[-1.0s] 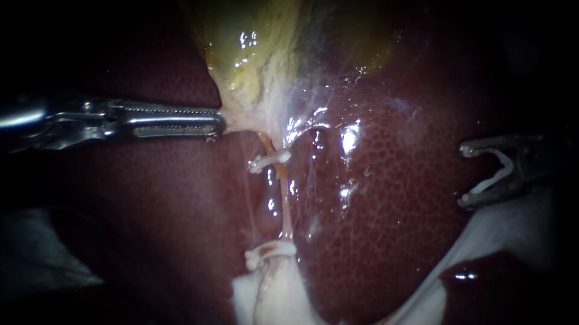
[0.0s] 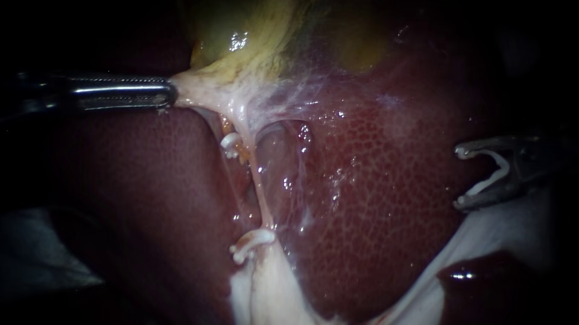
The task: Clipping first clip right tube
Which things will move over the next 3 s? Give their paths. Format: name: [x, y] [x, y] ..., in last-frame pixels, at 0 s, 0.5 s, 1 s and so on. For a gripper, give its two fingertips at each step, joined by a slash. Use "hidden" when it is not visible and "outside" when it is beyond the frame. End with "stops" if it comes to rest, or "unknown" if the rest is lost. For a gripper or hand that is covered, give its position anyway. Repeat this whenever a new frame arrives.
white surgical clip: [486, 172] [414, 191] [350, 207] [315, 210] [280, 212] [271, 223] [262, 235]
right gripper: [456, 151]/[455, 205] [383, 170]/[381, 223] [319, 186]/[316, 238] [288, 189]/[283, 237] [257, 192]/[250, 236] [244, 207]/[242, 249] [231, 222]/[233, 262]

